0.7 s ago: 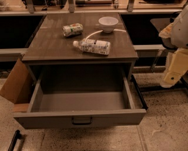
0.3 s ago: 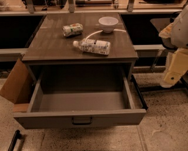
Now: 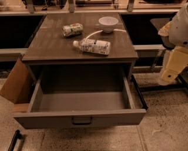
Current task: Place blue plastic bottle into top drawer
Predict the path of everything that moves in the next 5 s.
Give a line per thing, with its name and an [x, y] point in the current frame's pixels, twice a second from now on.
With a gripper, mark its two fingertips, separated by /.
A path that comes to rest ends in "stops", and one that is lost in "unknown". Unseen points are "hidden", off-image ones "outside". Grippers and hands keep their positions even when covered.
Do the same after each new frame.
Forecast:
clear plastic bottle with blue label: [93, 47] [93, 47] [93, 47] [93, 47] [93, 47] [93, 47] [93, 47] [93, 47] [92, 47] [91, 46] [91, 52]
robot gripper: [162, 83]/[160, 79] [139, 68]/[138, 63] [126, 62]/[125, 57] [118, 60]/[117, 55] [110, 59]/[110, 53] [105, 55]/[105, 49] [99, 54]/[100, 48] [95, 55]/[96, 48] [92, 54]/[94, 47] [91, 52]/[93, 46] [91, 59]/[93, 53]

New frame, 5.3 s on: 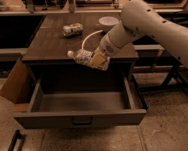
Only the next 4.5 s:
clear plastic bottle with blue label: [90, 60] [90, 64] [89, 71] [87, 80] [87, 86] [90, 87] [92, 89] [93, 89] [93, 87] [92, 93]
robot gripper: [90, 66]/[92, 60] [90, 70]/[92, 64] [89, 77]/[91, 71] [87, 86]/[89, 80] [86, 92]/[88, 86] [88, 93]/[90, 87] [90, 94]/[93, 88] [91, 94]/[94, 89] [92, 92]/[95, 87] [91, 94]/[95, 87]

